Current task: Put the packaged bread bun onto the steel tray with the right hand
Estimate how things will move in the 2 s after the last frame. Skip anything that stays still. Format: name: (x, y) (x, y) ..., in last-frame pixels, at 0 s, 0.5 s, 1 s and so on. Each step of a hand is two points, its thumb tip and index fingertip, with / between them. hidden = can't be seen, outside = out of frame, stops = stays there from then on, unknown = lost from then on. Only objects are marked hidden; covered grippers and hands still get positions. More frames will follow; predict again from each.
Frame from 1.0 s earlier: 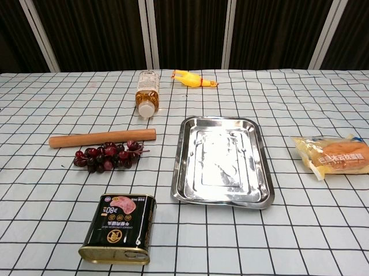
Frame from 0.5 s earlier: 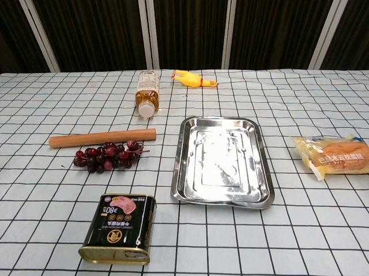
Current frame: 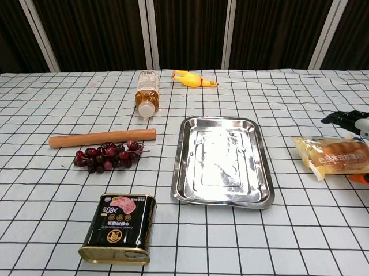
packaged bread bun: (335, 156) (337, 155) (313, 143) (240, 144) (217, 145)
right robot hand: (349, 177)/(322, 121) (332, 166)/(320, 136) (306, 148)/(295, 122) (234, 148)/(224, 125) (226, 154)/(206, 109)

